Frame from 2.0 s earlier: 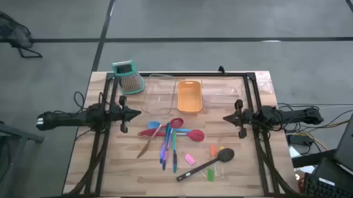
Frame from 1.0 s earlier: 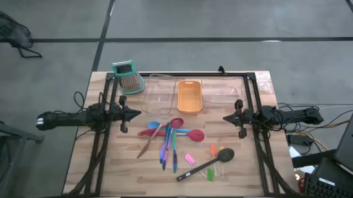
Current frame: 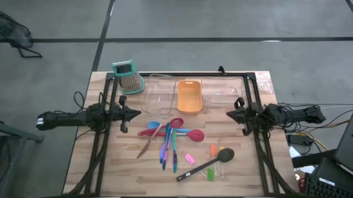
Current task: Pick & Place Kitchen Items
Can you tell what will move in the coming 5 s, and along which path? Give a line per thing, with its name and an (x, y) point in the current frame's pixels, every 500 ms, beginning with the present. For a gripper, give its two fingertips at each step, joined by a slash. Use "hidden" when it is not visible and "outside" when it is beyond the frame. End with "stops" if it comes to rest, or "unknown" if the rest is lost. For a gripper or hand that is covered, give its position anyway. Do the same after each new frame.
black slotted spoon: (209, 163) (209, 163) (209, 163) (209, 163) (209, 163) (209, 163) (207, 163) (205, 161) (206, 150) (213, 108) (220, 85)
robot's right gripper: (226, 114)/(226, 114) (217, 118)/(217, 118) (211, 125)/(211, 125) (209, 147)/(208, 142) (207, 163)/(205, 156) (205, 170)/(204, 164) (204, 166)/(203, 163) (203, 165)/(203, 162) (206, 149)/(206, 145) (214, 108)/(215, 105) (224, 85)/(226, 82)

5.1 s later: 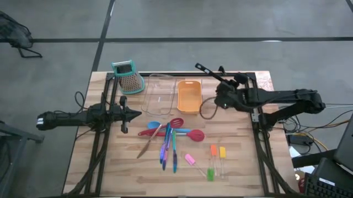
robot's right gripper: (223, 82)/(225, 80) (220, 75)/(222, 73) (221, 79)/(223, 78) (220, 84)/(222, 82) (218, 87)/(221, 85) (218, 88)/(219, 87) (215, 92)/(218, 90) (207, 109)/(211, 104) (205, 133)/(208, 127) (207, 150)/(210, 145) (209, 160)/(213, 155)

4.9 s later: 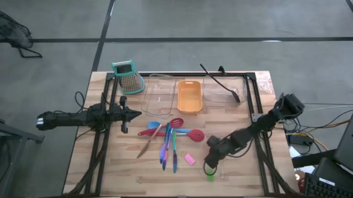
robot's right gripper: (209, 160)/(213, 155) (212, 158)/(216, 153) (211, 158)/(214, 153) (211, 157)/(215, 151) (214, 154)/(215, 152) (213, 151)/(214, 151) (214, 149)/(215, 148) (208, 141)/(208, 141) (198, 122)/(198, 121) (192, 104)/(193, 104) (186, 87)/(187, 86)

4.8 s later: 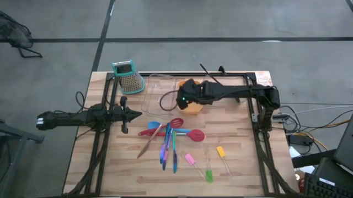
robot's right gripper: (189, 93)/(190, 92) (189, 86)/(189, 86) (189, 89)/(190, 89) (189, 91)/(191, 90) (189, 100)/(192, 97) (190, 126)/(193, 122) (196, 145)/(197, 142) (203, 153)/(204, 152) (204, 152)/(206, 150) (212, 158)/(215, 156) (217, 155)/(223, 151)

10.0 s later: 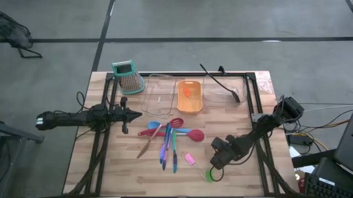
robot's right gripper: (216, 155)/(218, 151) (216, 154)/(216, 153) (220, 152)/(220, 152) (224, 161)/(227, 158) (224, 161)/(228, 157) (223, 160)/(225, 159) (223, 155)/(223, 155) (220, 152)/(220, 152) (213, 149)/(218, 144) (213, 148)/(217, 143) (215, 146)/(215, 146)

